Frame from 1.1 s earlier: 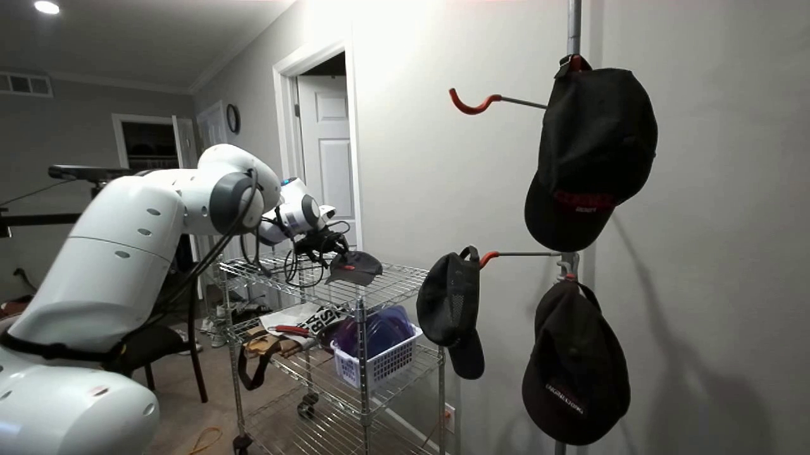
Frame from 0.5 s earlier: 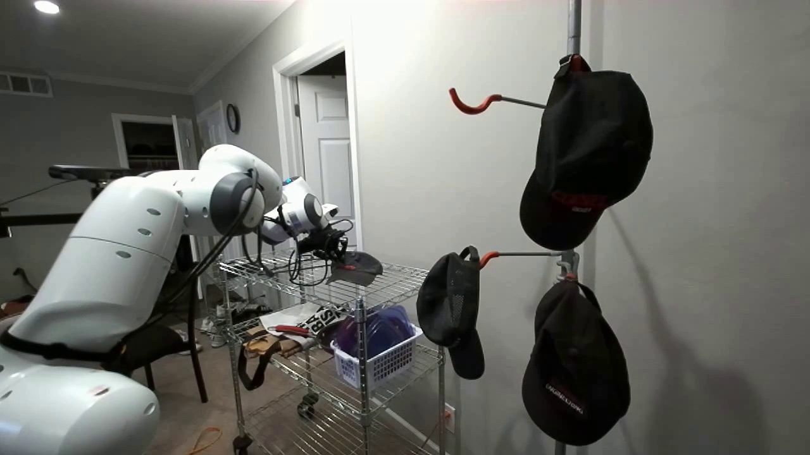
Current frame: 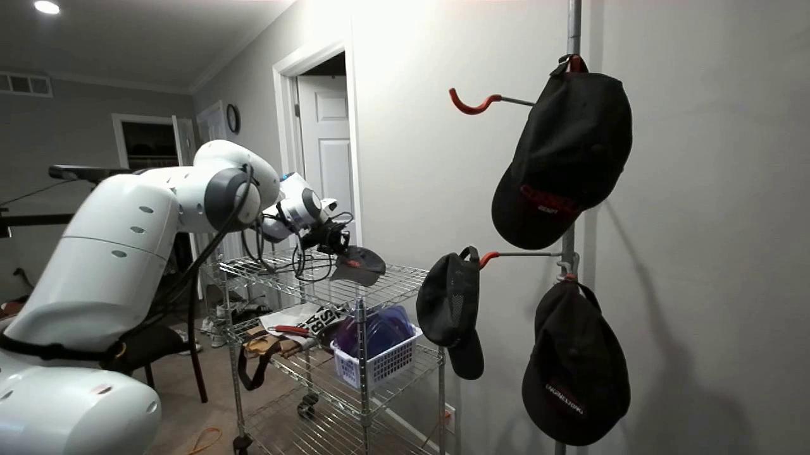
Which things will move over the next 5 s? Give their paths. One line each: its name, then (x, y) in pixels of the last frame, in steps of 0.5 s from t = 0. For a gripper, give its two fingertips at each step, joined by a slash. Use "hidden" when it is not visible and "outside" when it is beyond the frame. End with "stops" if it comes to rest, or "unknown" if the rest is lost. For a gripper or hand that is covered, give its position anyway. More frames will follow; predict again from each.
navy cap with red B logo: (358, 265) (363, 238) (366, 210) (367, 172) (372, 129) (375, 92) (386, 58) (410, 48) (428, 57) (441, 76) (447, 101)
gripper: (346, 259)/(345, 259) (358, 221)/(357, 221) (359, 196)/(359, 197) (359, 156)/(358, 157) (360, 111)/(360, 112) (364, 77)/(365, 79) (367, 36)/(367, 38) (397, 31)/(397, 33) (403, 36)/(403, 37) (424, 55)/(425, 57) (429, 100)/(429, 102)

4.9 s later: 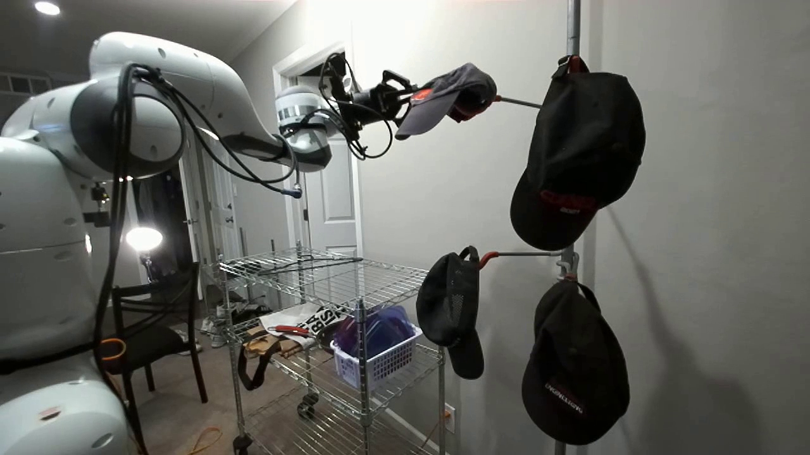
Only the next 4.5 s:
navy cap with red B logo: (449, 97) (440, 112) (430, 126) (446, 138) (464, 149) (440, 155) (457, 154) stops
gripper: (430, 86)/(430, 88) (421, 124)/(421, 126) (408, 141)/(407, 143) (402, 145)/(401, 149) (395, 141)/(387, 162) (373, 157)/(354, 183) (355, 173)/(334, 195) (343, 191)/(320, 210) (334, 213)/(311, 228) (334, 234)/(311, 246)

